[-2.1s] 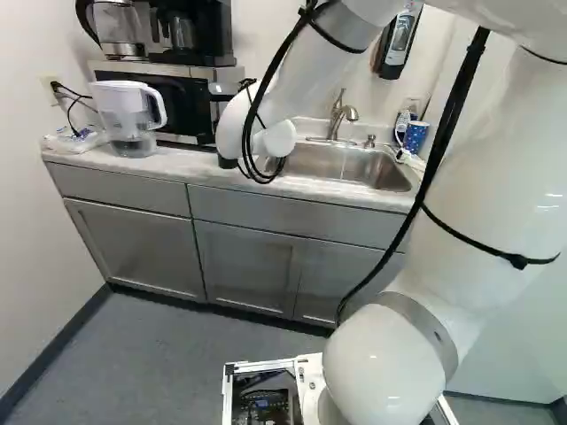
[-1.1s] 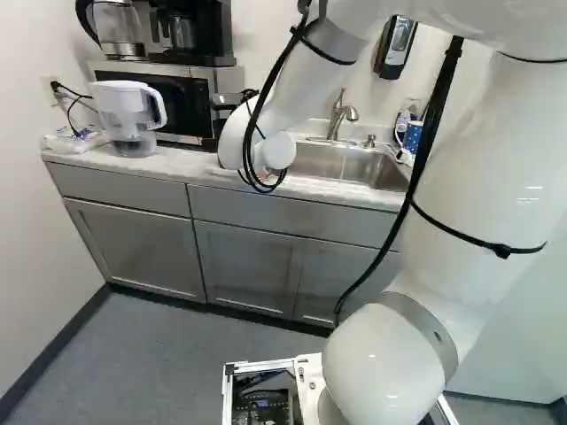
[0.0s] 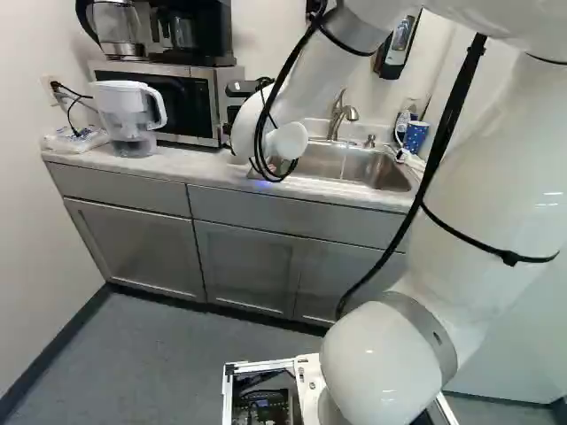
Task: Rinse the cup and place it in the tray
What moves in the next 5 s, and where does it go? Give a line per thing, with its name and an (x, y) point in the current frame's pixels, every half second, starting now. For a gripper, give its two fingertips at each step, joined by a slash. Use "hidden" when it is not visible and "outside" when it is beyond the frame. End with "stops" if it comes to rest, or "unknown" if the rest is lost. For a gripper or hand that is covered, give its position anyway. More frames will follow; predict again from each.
white cup: hidden hidden hidden hidden hidden hidden (347, 143) (352, 145) (357, 147) stops
robot gripper: (247, 133)/(270, 136) (260, 123)/(283, 127) (273, 121)/(296, 125) (285, 120)/(308, 123) (300, 121)/(323, 125) (315, 125)/(338, 128) (329, 129)/(352, 132) (340, 131)/(363, 135) (345, 135)/(368, 139) (346, 138)/(369, 142) (346, 140)/(369, 144)

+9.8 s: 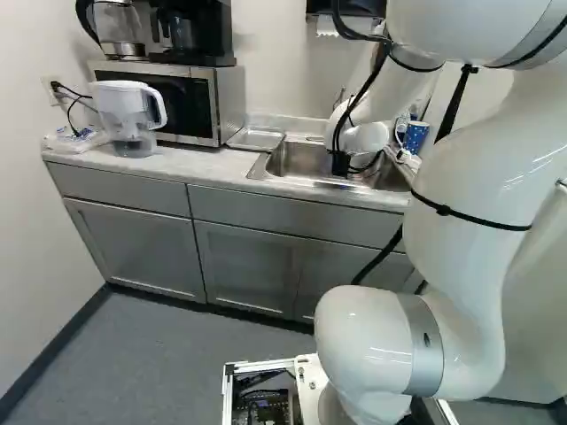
white cup: (359, 152) (359, 152) (359, 152) (359, 152) (359, 152) (359, 152) (359, 152) (352, 150) (342, 144) (339, 134) hidden
robot gripper: (346, 142)/(369, 145) (346, 142)/(369, 145) (346, 142)/(369, 145) (346, 142)/(369, 145) (346, 142)/(369, 145) (346, 142)/(369, 145) (346, 142)/(369, 145) (341, 140)/(364, 143) (332, 133)/(355, 137) (328, 125)/(351, 128) (329, 117)/(352, 120)

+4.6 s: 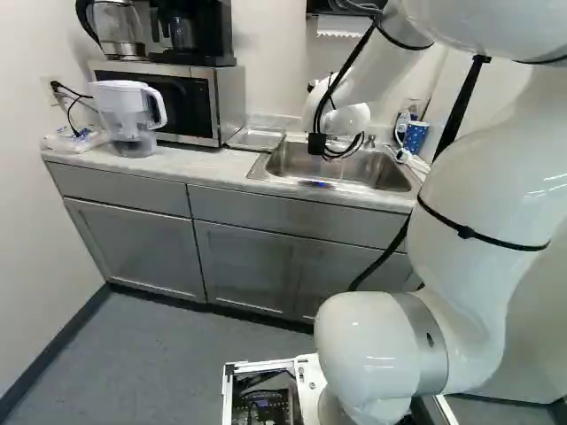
white cup: (338, 132) hidden hidden hidden hidden hidden hidden hidden (352, 122) stops
robot gripper: (328, 123)/(351, 127) (330, 115)/(353, 119) (332, 108)/(355, 111) (333, 105)/(356, 108) (333, 103)/(355, 109) (335, 101)/(354, 113) (338, 100)/(352, 117) (342, 100)/(349, 120) (347, 101)/(345, 122) (352, 103)/(342, 122) (355, 106)/(340, 121)

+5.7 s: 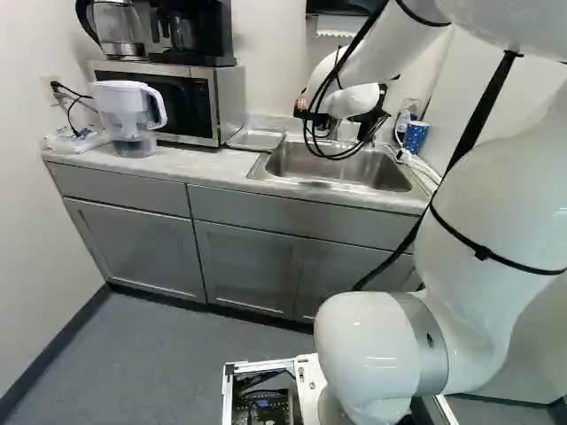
robot gripper: (355, 106)/(339, 120) (357, 109)/(337, 119) (357, 111)/(337, 119) (356, 110)/(338, 119) (351, 104)/(342, 121) (346, 100)/(346, 121) (341, 99)/(350, 119) (338, 100)/(352, 116) (336, 101)/(354, 113) (333, 103)/(355, 110) (333, 104)/(356, 107)

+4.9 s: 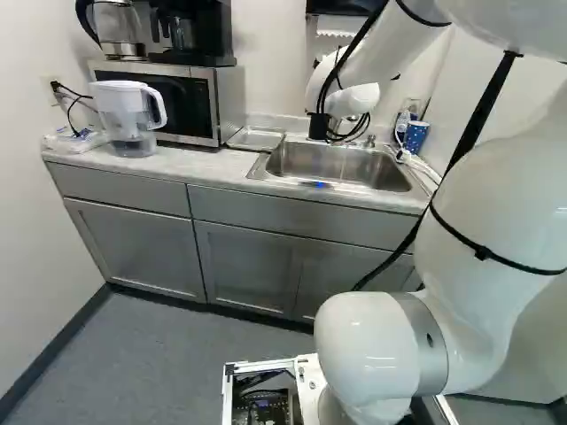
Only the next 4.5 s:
robot gripper: (333, 104)/(356, 108) (331, 102)/(354, 105) (318, 92)/(341, 96) (304, 85)/(327, 88) (289, 83)/(312, 87) (276, 88)/(299, 92) (273, 96)/(296, 100) (271, 104)/(294, 108) (269, 110)/(292, 114) (268, 114)/(291, 118)

